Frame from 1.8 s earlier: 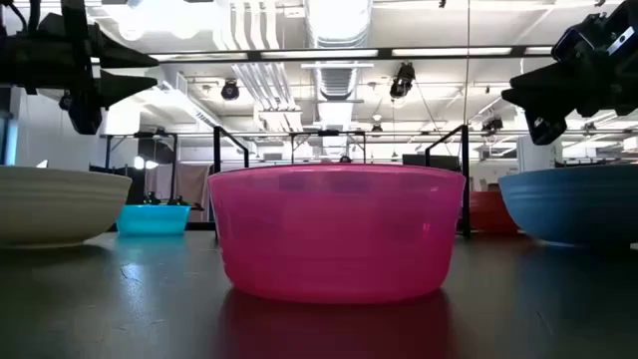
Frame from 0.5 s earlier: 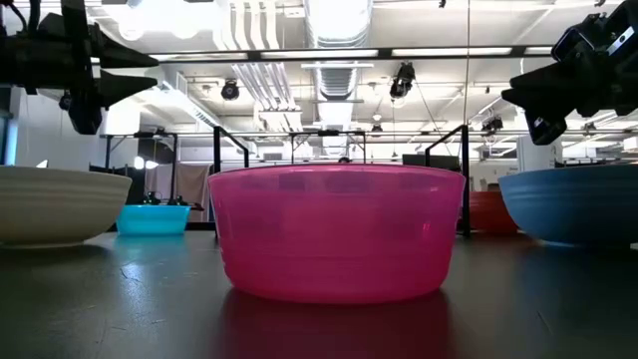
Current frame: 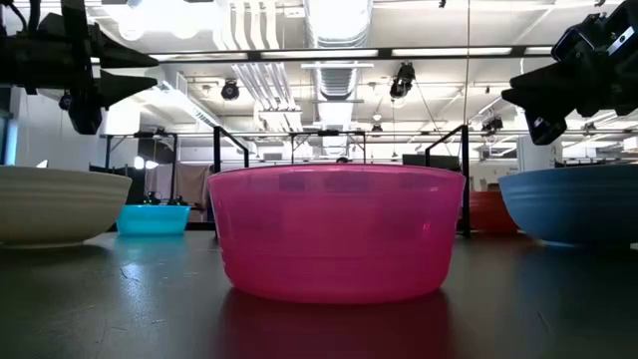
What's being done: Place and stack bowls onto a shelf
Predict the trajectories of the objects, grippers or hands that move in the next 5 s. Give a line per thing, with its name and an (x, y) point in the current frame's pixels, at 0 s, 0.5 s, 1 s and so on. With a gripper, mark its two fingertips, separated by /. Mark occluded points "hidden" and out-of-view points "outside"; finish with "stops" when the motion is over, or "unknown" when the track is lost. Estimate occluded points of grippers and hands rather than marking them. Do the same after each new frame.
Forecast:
right gripper: (509, 82)/(500, 95) (509, 82)/(500, 95) (509, 82)/(500, 95) (509, 82)/(500, 95) (509, 82)/(500, 95) (509, 81)/(500, 93) (507, 75)/(499, 86) (498, 72)/(494, 83) (488, 81)/(488, 90) (504, 110)/(499, 114) (527, 145)/(514, 142)

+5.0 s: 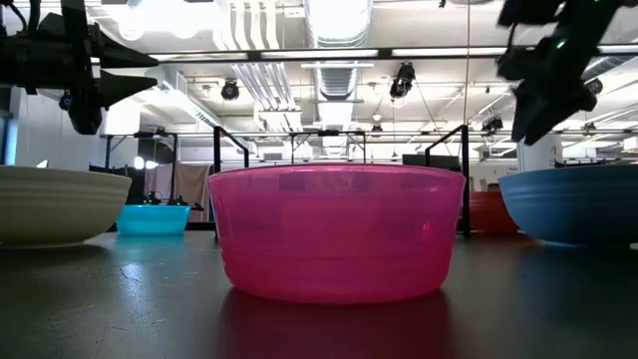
red bowl: (504, 212) (504, 212) (504, 212) (512, 201) (519, 189) (520, 168) (471, 93) (396, 72) (394, 118) (392, 163) (398, 177)
right gripper: (527, 145)/(514, 142) (519, 177)/(512, 175) (512, 197)/(506, 193) (511, 190)/(506, 186) (510, 183)/(506, 179) (501, 165)/(500, 159) (452, 84)/(456, 77) (388, 61)/(393, 55) (389, 110)/(393, 105) (391, 160)/(393, 155) (397, 174)/(399, 169)

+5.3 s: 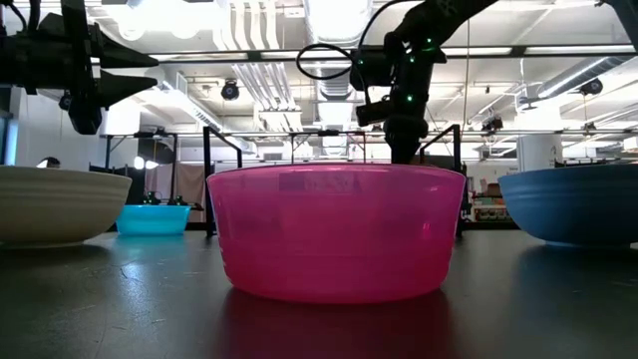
blue ribbed bowl: (586, 204) (586, 204) (586, 204) (586, 204) (583, 203) (540, 180) (421, 112) (387, 108) (391, 134) (394, 150) (403, 165)
right gripper: (400, 177)/(402, 173) (417, 164)/(416, 159) (476, 154)/(479, 150) (528, 153)/(533, 149) (538, 194)/(543, 188) (529, 187)/(532, 177) (424, 111)/(429, 101) (381, 114)/(385, 107) (382, 139)/(385, 132) (386, 157)/(389, 150) (402, 162)/(406, 154)

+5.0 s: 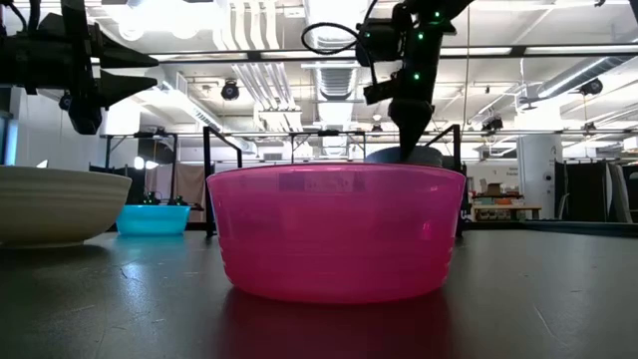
dark teal ribbed bowl: hidden hidden hidden hidden hidden hidden hidden (474, 80) (444, 90) (394, 107) (393, 141)
right gripper: (403, 163)/(407, 155) (397, 128)/(392, 121) (456, 99)/(449, 85) outside outside outside outside (469, 64)/(475, 52) (435, 80)/(441, 70) (380, 107)/(385, 100) (384, 144)/(387, 136)

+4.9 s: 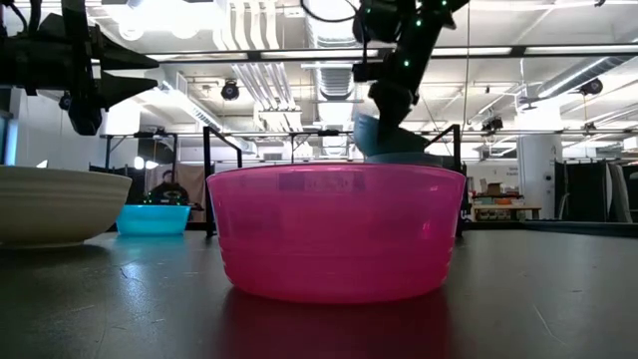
dark teal ribbed bowl: (391, 140) (403, 149) stops
left gripper: (159, 65)/(158, 83) (159, 65)/(158, 83) (159, 65)/(158, 83) (159, 65)/(158, 83) (159, 66)/(157, 85) (157, 54)/(157, 75) (166, 55)/(164, 75) (181, 64)/(176, 82) (162, 91)/(154, 106) (118, 130)/(107, 141) (106, 150)/(96, 160)
right gripper: (380, 143)/(384, 135) (399, 151)/(402, 143) (404, 129)/(405, 121) (392, 109)/(391, 100) (379, 81)/(377, 76) (379, 74)/(376, 69) (382, 73)/(378, 68) (386, 75)/(382, 70) (393, 78)/(388, 72) (401, 81)/(394, 74) (407, 83)/(396, 75)

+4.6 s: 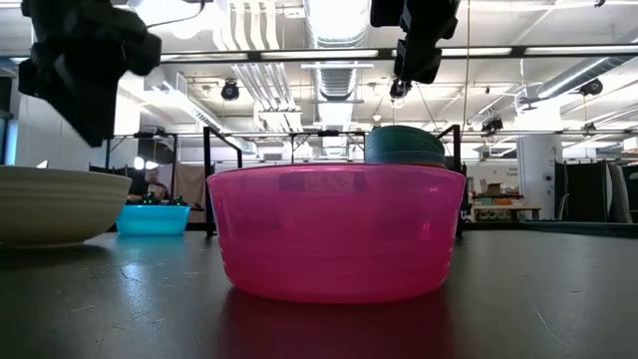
cream ribbed bowl: (44, 205) (52, 202) (61, 198) (122, 138) (275, 18) (300, 45) (354, 19) (393, 9) (413, 23) (428, 45) (420, 82)
left gripper: (110, 138)/(98, 148) (105, 154)/(96, 163) (101, 170)/(95, 179) (137, 105)/(140, 115) outside outside outside outside outside outside outside
right gripper: (403, 82)/(396, 75) (408, 83)/(397, 75) (413, 84)/(397, 76) (424, 82)/(394, 69) outside outside outside outside outside outside (451, 58)/(441, 48)

